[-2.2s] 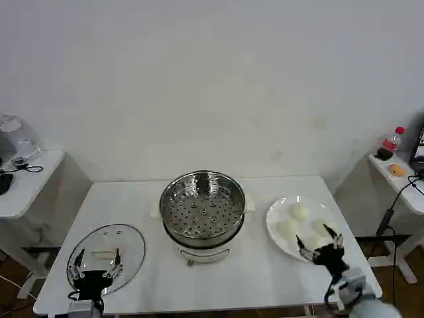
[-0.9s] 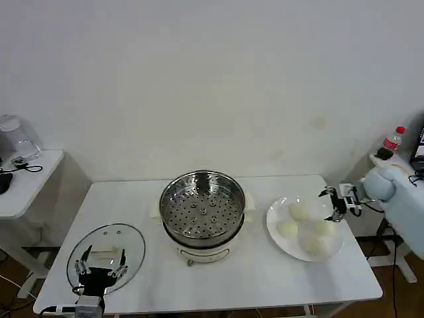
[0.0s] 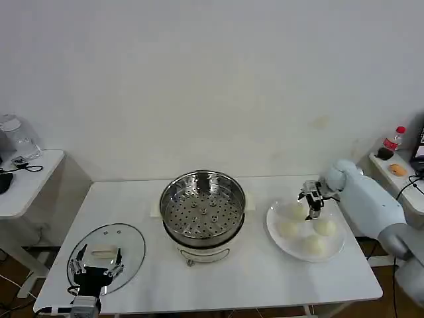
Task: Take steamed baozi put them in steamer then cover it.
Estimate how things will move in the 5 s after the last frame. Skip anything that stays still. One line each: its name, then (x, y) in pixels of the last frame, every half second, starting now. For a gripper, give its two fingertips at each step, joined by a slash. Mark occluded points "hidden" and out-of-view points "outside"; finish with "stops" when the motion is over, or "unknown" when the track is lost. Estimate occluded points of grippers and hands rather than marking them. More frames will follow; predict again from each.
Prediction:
white baozi: (299, 212) (299, 205) (299, 197) (272, 169) (231, 162) (206, 178) (201, 187) (201, 191) stops
robot's left gripper: (92, 242)/(120, 245) (91, 241)/(120, 245) (92, 242)/(121, 245) (91, 240)/(120, 244) (85, 237)/(114, 241) (82, 239)/(112, 242) (81, 239)/(111, 241) (81, 239)/(111, 241) (85, 233)/(114, 236) (96, 228)/(125, 232) (104, 231)/(132, 236)
robot's right gripper: (302, 222)/(297, 205) (301, 220)/(297, 206) (297, 197)/(293, 183) (262, 168)/(255, 152) (219, 177)/(207, 163) (208, 192)/(194, 182) (207, 195)/(192, 188) (212, 197)/(193, 189) (213, 180)/(195, 168) (271, 180)/(258, 161) (304, 220)/(295, 199)

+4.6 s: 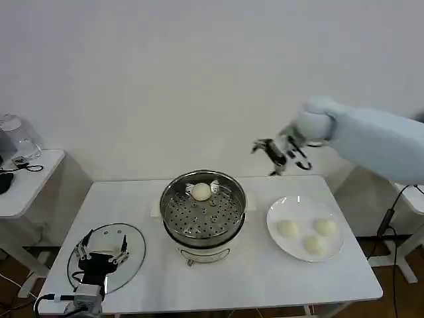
white baozi: (288, 229) (288, 229) (288, 229) (288, 229) (288, 229) (289, 216) (273, 184) (224, 180) (186, 195) (180, 205) (180, 208)
robot's left gripper: (99, 227)/(127, 232) (104, 232)/(132, 237) (100, 234)/(128, 239) (95, 234)/(123, 239) (95, 235)/(123, 239) (94, 233)/(123, 238) (91, 230)/(119, 235) (76, 232)/(106, 232) (70, 233)/(99, 228) stops
robot's right gripper: (282, 188)/(270, 169) (306, 226)/(297, 205) (305, 241)/(297, 221) (291, 240)/(284, 221) (287, 238)/(281, 223) (288, 222)/(283, 208) (265, 186)/(260, 170) (208, 189)/(203, 172) (181, 210)/(178, 194) (177, 216)/(174, 200) (179, 218)/(175, 197)

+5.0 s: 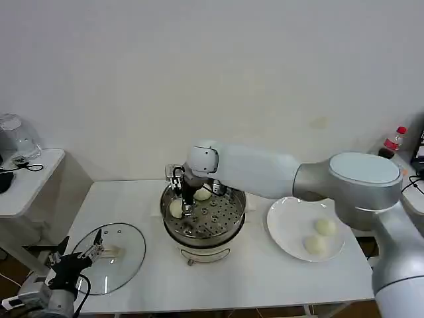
white baozi: (315, 244) (315, 244) (315, 244) (315, 244) (315, 244) (315, 244) (315, 243) (314, 228) (287, 185) (240, 174) (214, 190)
robot's left gripper: (70, 232)/(98, 226) (75, 229)/(103, 224) (85, 230)/(113, 227) (85, 232)/(113, 230) (81, 236)/(109, 233) (78, 237)/(106, 234) (78, 238)/(106, 234) (77, 235)/(105, 232) (75, 234)/(103, 231) (70, 234)/(99, 230) (68, 237)/(97, 232)
robot's right gripper: (179, 218)/(175, 197) (213, 202)/(206, 181) (284, 214)/(276, 192) (319, 243)/(310, 220) (327, 254)/(318, 233) (317, 258)/(308, 238) (315, 255)/(308, 239) (313, 236)/(307, 220) (283, 188)/(276, 172) (232, 184)/(221, 169) (207, 213)/(193, 202)

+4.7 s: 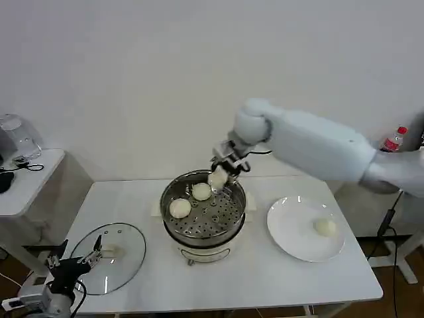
white baozi: (219, 178) (211, 198) (204, 217) (202, 227) stops
white baozi: (325, 227) (325, 227) (325, 227) (325, 227) (325, 227) (325, 227) (325, 227) (325, 227) (325, 227) (325, 225) (322, 210)
robot's left gripper: (69, 236)/(98, 232) (68, 237)/(97, 233) (67, 237)/(97, 232) (67, 236)/(96, 232) (69, 233)/(98, 229) (79, 230)/(107, 227) (87, 234)/(114, 232) (84, 237)/(112, 235) stops
robot's right gripper: (217, 196)/(204, 183) (205, 222)/(191, 211) (208, 234)/(192, 224) (213, 236)/(192, 225) (219, 211)/(202, 196) (282, 198)/(272, 178) (322, 221)/(314, 201) (328, 233)/(321, 214) (325, 236)/(319, 217) (326, 235)/(321, 221) (320, 217)/(315, 203)

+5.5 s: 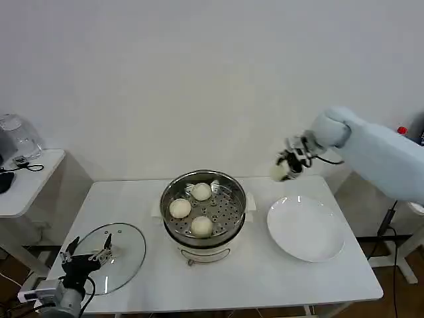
white baozi: (279, 172) (223, 179) (220, 193) (219, 203) stops
robot's left gripper: (81, 233)/(109, 230) (77, 232)/(106, 229) (77, 232)/(105, 229) (76, 233)/(105, 229) (75, 232)/(104, 229) (76, 231)/(105, 228) (77, 231)/(106, 229) (64, 232)/(93, 237) (87, 240)/(100, 255) (106, 247)/(111, 263) (107, 241)/(110, 257)
robot's right gripper: (273, 181)/(268, 166) (220, 193)/(216, 177) (217, 209)/(213, 194) (217, 214)/(213, 199) (219, 215)/(213, 195) (218, 202)/(215, 180) (219, 174)/(228, 152) (262, 164)/(284, 151) (311, 193)/(337, 188) (331, 208)/(359, 205) (332, 215)/(360, 213)

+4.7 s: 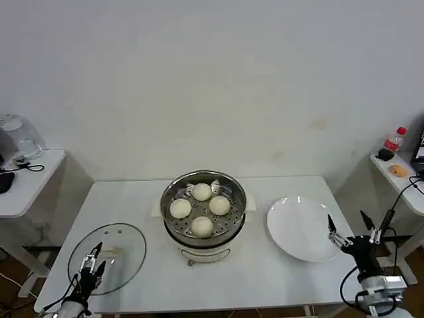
glass lid with cream handle: (107, 258) (107, 258) (107, 258) (107, 258) (105, 257) (93, 245) (101, 222) (138, 203) (176, 199) (196, 201) (200, 203)
robot's left gripper: (106, 246)/(110, 261) (107, 240)/(110, 255) (106, 233)/(109, 249) (108, 237)/(108, 237) (110, 237)/(110, 237) (100, 229)/(100, 229) (93, 198)/(93, 198) (138, 179)/(138, 179) (180, 173)/(180, 173) (204, 179)/(204, 179) (208, 181)/(208, 181)
robot's right gripper: (332, 212)/(361, 209) (331, 218)/(359, 215) (330, 222)/(358, 220) (328, 225)/(355, 222) (325, 226)/(352, 223) (317, 225)/(344, 220) (307, 227)/(333, 221) (296, 234)/(321, 227) (290, 236)/(314, 230) (285, 238)/(309, 231) (284, 240)/(308, 233)

